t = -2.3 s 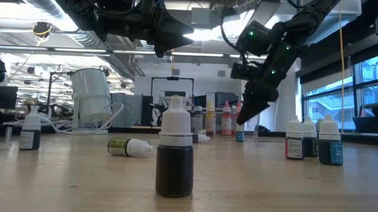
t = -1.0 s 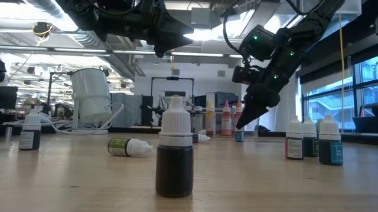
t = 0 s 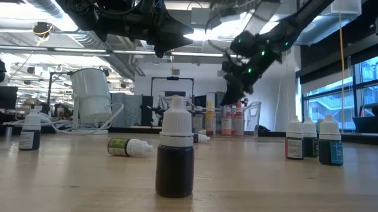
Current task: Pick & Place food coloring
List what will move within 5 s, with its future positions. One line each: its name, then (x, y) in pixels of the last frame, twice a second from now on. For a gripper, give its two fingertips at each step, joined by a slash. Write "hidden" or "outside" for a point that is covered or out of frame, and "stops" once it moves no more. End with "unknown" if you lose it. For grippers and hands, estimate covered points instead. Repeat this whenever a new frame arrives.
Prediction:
small blue-label dropper bottle: (223, 111) (225, 122) (226, 128) stops
small purple-label dropper bottle: (198, 138) (198, 138) (198, 138) (198, 138) (198, 138) (198, 138) (198, 138) (198, 138) (198, 138) (208, 113) (213, 86)
robot's left gripper: (193, 41)/(193, 34) (193, 41)/(193, 34) (193, 41)/(193, 34) (193, 41)/(193, 34) (198, 56)/(198, 51) (211, 104)/(211, 102) (210, 107)/(212, 104) (202, 131)/(204, 131) (193, 139)/(195, 139) (196, 131)/(197, 131) (208, 80)/(210, 80)
robot's right gripper: (222, 105)/(223, 105) (225, 124)/(226, 124) (224, 124)/(226, 124) (226, 86)/(228, 88) (258, 70)/(256, 73) stops

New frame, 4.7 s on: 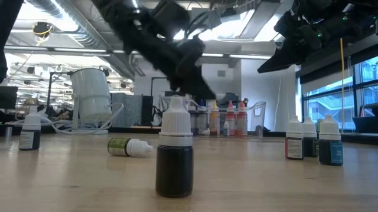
small blue-label dropper bottle: (226, 128) (226, 128) (226, 128) (225, 128) (216, 128) stops
small purple-label dropper bottle: (214, 96) (213, 79) (207, 104) (200, 114) (190, 119) (190, 119) (192, 121) hidden hidden hidden hidden
clear plastic bin: (225, 121) (225, 121) (225, 121) (223, 121) (210, 119) stops
robot's left gripper: (211, 99)/(213, 98) (211, 82)/(213, 82) (206, 104)/(208, 104) (198, 113)/(200, 113) (186, 118)/(188, 118) (186, 118)/(189, 118) (190, 115)/(193, 115) (201, 111)/(205, 110) (204, 96)/(207, 95) (219, 46)/(222, 43) (204, 18)/(205, 14)
robot's right gripper: (261, 69)/(258, 71) (261, 71)/(258, 73) (256, 78)/(254, 80) (255, 84)/(252, 85) (255, 84)/(252, 85) (255, 84)/(252, 85) (253, 81)/(250, 82) (253, 81)/(250, 82) (255, 75)/(252, 78) (302, 42)/(285, 48) (356, 21)/(323, 27)

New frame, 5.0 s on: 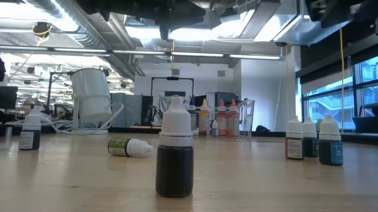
small dark green dropper bottle: (309, 138) (309, 138) (309, 138) (309, 138) (309, 138) (309, 138) (283, 109) (243, 75) (223, 98) (215, 111) (214, 118)
robot's left gripper: (204, 18)/(205, 14) (204, 20)/(205, 16) (202, 26)/(204, 22) (201, 30)/(203, 26) (201, 30)/(203, 26) (201, 31)/(202, 27) (201, 31)/(202, 27) (201, 32)/(202, 28) (200, 33)/(202, 29) stops
robot's right gripper: (356, 21)/(323, 27) (347, 71)/(318, 72) (342, 100)/(312, 99) (325, 108)/(299, 106) (322, 128)/(296, 125) (319, 133)/(294, 130) (309, 129)/(301, 128) (240, 60)/(240, 60) (223, 91)/(223, 91) (211, 109)/(212, 109) (211, 120)/(212, 119)

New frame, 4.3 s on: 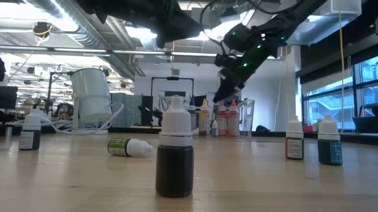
small dark green dropper bottle: (215, 108) (215, 115) (214, 122) (214, 130) stops
robot's left gripper: (200, 35)/(201, 31) (199, 36)/(201, 32) (199, 36)/(201, 32) (189, 55)/(189, 52) (163, 69)/(162, 65) (164, 74)/(165, 67) (91, 98)/(72, 89) (55, 112)/(22, 105) (49, 121)/(16, 117) (55, 120)/(25, 117) (46, 132)/(16, 132)
robot's right gripper: (214, 101)/(215, 101) (212, 119)/(212, 119) (211, 119)/(212, 119) (230, 66)/(229, 67) (248, 64)/(247, 65) (247, 61)/(245, 62) stops

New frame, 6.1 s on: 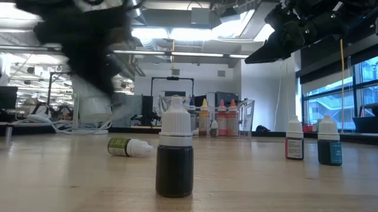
small dark dropper bottle with white label: (111, 98) (198, 57) (205, 94) (201, 108) (198, 120) (198, 121) hidden hidden hidden hidden hidden
robot's left gripper: (121, 108)/(119, 107) (199, 53)/(201, 52) (205, 92)/(207, 92) (196, 116)/(199, 116) (196, 116)/(199, 116) (196, 116)/(200, 115) (203, 80)/(206, 78) (202, 37)/(205, 33) (198, 29)/(200, 24) stops
robot's right gripper: (247, 61)/(245, 62) (246, 60)/(245, 61) (246, 60)/(245, 61) (247, 62)/(246, 63) (248, 63)/(247, 65) (248, 63)/(247, 65) (257, 41)/(252, 42) (323, 37)/(310, 40) outside outside outside

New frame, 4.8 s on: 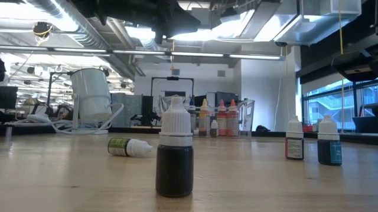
small red-label dropper bottle: hidden hidden hidden hidden (280, 73) (232, 65) (228, 101) (228, 124) stops
robot's right gripper: outside outside outside outside (287, 72)/(282, 71) (234, 61)/(233, 61) (227, 101)/(227, 100) (228, 120)/(229, 120) stops

